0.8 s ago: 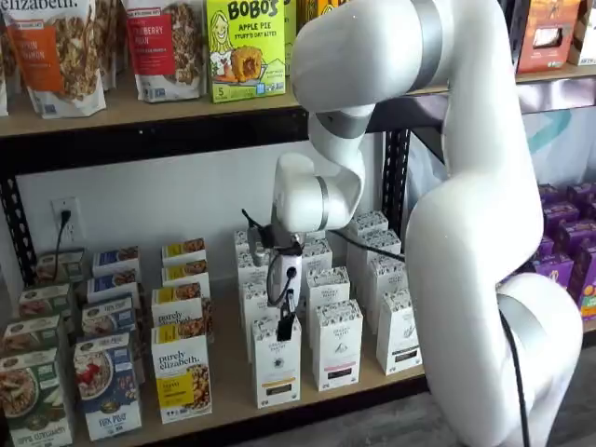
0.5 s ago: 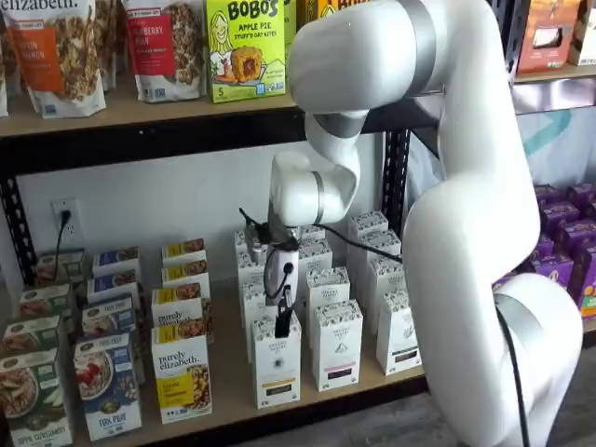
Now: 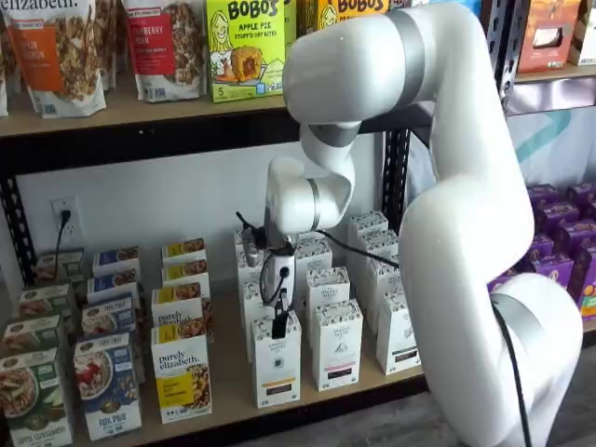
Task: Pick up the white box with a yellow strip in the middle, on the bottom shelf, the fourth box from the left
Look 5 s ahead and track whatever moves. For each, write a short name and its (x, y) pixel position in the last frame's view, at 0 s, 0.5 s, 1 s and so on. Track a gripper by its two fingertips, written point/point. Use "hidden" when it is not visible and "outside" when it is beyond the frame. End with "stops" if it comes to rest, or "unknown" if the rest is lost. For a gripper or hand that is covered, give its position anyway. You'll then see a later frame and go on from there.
gripper: (279, 333)/(270, 304) (277, 335)/(269, 306) (279, 335)/(271, 306) (283, 336)/(274, 307) (284, 338)/(276, 311) (283, 343)/(275, 315) (282, 348)/(274, 319) (284, 346)/(277, 323) (286, 344)/(281, 325) (284, 344)/(280, 328) (279, 348)/(274, 331)

